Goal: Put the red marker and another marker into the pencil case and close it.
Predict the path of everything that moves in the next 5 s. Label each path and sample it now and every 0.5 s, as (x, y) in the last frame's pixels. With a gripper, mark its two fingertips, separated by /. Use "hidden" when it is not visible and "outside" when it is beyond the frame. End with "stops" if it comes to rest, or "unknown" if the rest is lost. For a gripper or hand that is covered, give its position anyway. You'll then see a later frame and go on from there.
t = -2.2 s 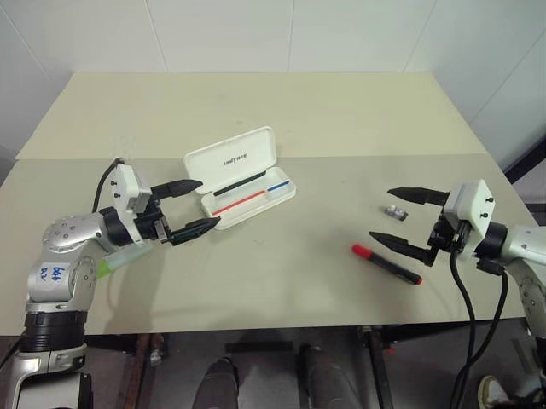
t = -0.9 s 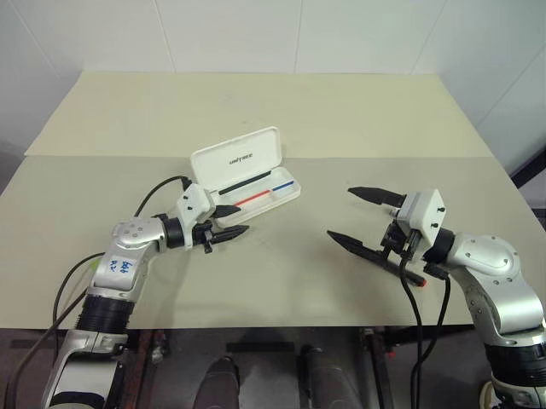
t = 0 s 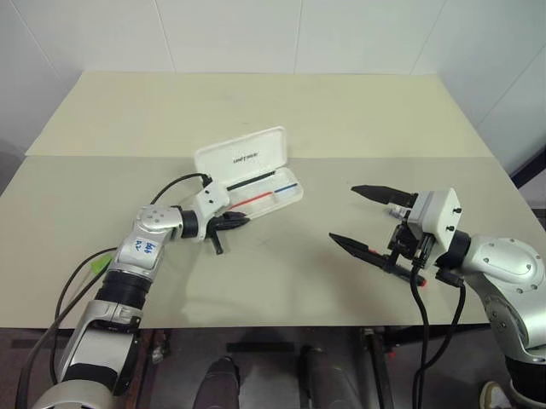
white pencil case: (248, 176) (249, 193) (263, 209) (279, 221) (278, 222) stops
black marker with red cap: (391, 266) (391, 266) (391, 266) (391, 266) (391, 266) (391, 266) (390, 266) (386, 264) (367, 244) (347, 224) (290, 231)
left gripper: (246, 215)/(250, 219) (239, 230)/(243, 235) (245, 247)/(247, 253) (257, 259)/(259, 265) (259, 257)/(260, 267) (248, 239)/(248, 274) (205, 231)/(204, 279) (207, 226)/(207, 273) (200, 220)/(202, 266) (193, 214)/(197, 259) (190, 211)/(197, 255)
right gripper: (351, 188)/(329, 233) (351, 185)/(330, 230) (350, 185)/(329, 229) (348, 184)/(328, 228) (349, 182)/(327, 227) (360, 192)/(337, 234) (404, 239)/(381, 268) (411, 251)/(393, 279) (385, 235)/(374, 257) (359, 220)/(354, 235) (302, 227)/(300, 240)

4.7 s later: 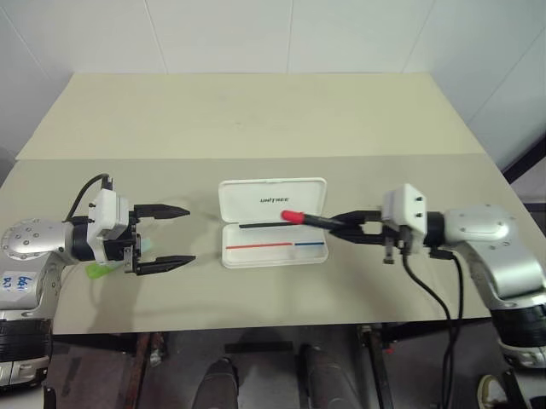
black marker with red cap: (320, 222) (279, 235) (268, 236) (264, 238) (264, 239) (264, 239) (264, 239) (264, 239) (264, 238) (268, 239) (270, 239)
green and pale blue highlighter: (119, 258) (119, 259) (114, 261) (111, 263) (110, 263) (110, 263) (110, 263) (110, 263) (112, 259) (145, 249) (185, 243)
left gripper: (190, 212)/(195, 257) (191, 211)/(198, 255) (194, 212)/(202, 256) (197, 211)/(205, 255) (182, 216)/(192, 258) (127, 220)/(146, 256) (112, 238)/(130, 269) (106, 249)/(120, 273) (106, 252)/(118, 267) (139, 244)/(148, 260) (179, 237)/(186, 254)
right gripper: (332, 218)/(328, 232) (290, 229)/(289, 243) (277, 224)/(278, 243) (263, 207)/(265, 241) (283, 184)/(277, 232) (313, 177)/(299, 223) (318, 171)/(301, 217) (321, 166)/(303, 212) (322, 165)/(304, 211) (324, 170)/(306, 215) (336, 185)/(319, 230)

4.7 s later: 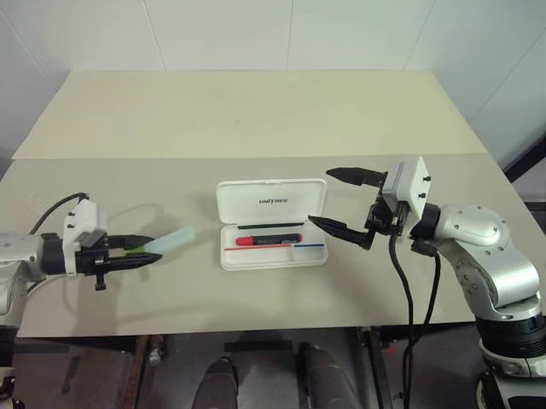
black marker with red cap: (269, 239) (270, 239) (272, 239) (273, 238) (275, 238) (275, 238) (275, 238) (276, 238) (277, 234) stops
green and pale blue highlighter: (160, 245) (201, 242) (241, 239) (262, 241) (268, 245) (270, 247) (264, 247) (268, 247) (267, 250) stops
left gripper: (154, 239)/(163, 256) (195, 236)/(202, 253) (235, 232)/(240, 250) (257, 234)/(261, 252) (262, 236)/(266, 254) (264, 238)/(268, 256) (259, 238)/(264, 256) (263, 238)/(268, 256) (265, 233)/(267, 265) (267, 229)/(267, 271) (254, 214)/(256, 258)
right gripper: (326, 171)/(308, 216) (343, 194)/(326, 239) (359, 217)/(344, 262) (364, 223)/(348, 269) (360, 218)/(343, 262) (361, 216)/(343, 260) (359, 216)/(341, 259) (357, 216)/(338, 261) (356, 214)/(337, 258) (355, 210)/(336, 256) (370, 205)/(352, 243)

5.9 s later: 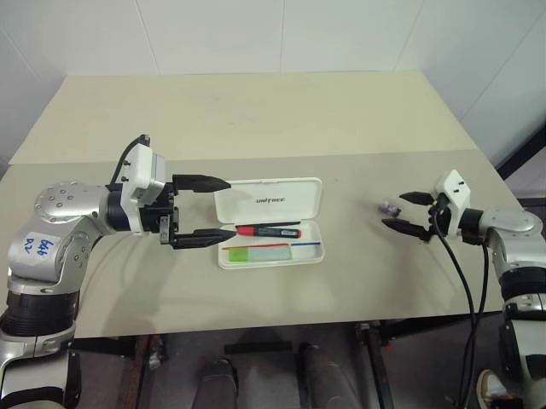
small grey and white eraser: (390, 209) (377, 210) (361, 212) (334, 225) (323, 235) (311, 245) (305, 251) stops
left gripper: (231, 186)/(237, 233) (231, 188)/(236, 235) (232, 191)/(236, 238) (232, 194)/(235, 241) (233, 196)/(237, 242) (235, 197)/(239, 244) (233, 198)/(239, 244) (222, 197)/(229, 243) (202, 202)/(208, 241) (202, 205)/(204, 218) (195, 181)/(196, 185)
right gripper: (398, 196)/(381, 221) (384, 198)/(371, 218) (365, 205)/(358, 220) (336, 222)/(334, 232) (324, 227)/(323, 245) (311, 233)/(312, 257) (308, 228)/(310, 265) (336, 209)/(330, 252) (372, 204)/(362, 247) (380, 192)/(366, 234) (379, 187)/(363, 229)

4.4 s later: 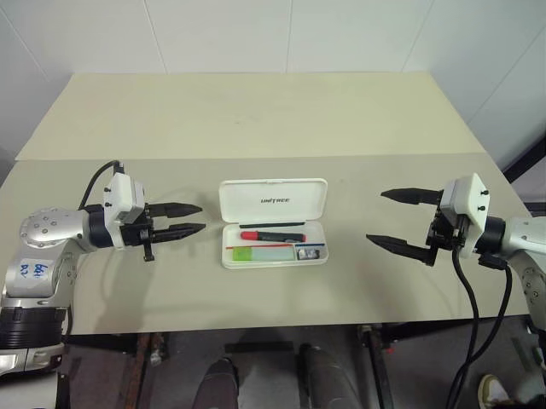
white pencil case: (274, 223) (274, 223) (277, 223) (278, 224) (280, 229) (279, 243) stops
left gripper: (203, 210)/(206, 225) (196, 186)/(198, 192) (209, 185)/(211, 188) (226, 187)/(228, 191) (235, 192)/(237, 196) (246, 223)/(246, 226) (250, 250)/(250, 254) (252, 249)/(252, 253) (254, 249)/(254, 252) (241, 212)/(243, 225) (215, 175)/(221, 204)
right gripper: (381, 193)/(366, 235) (379, 188)/(364, 230) (360, 184)/(347, 230) (357, 182)/(343, 227) (358, 180)/(343, 225) (358, 179)/(341, 223) (359, 177)/(341, 221) (358, 177)/(339, 221) (357, 177)/(337, 220) (358, 178)/(340, 220) (363, 178)/(346, 221)

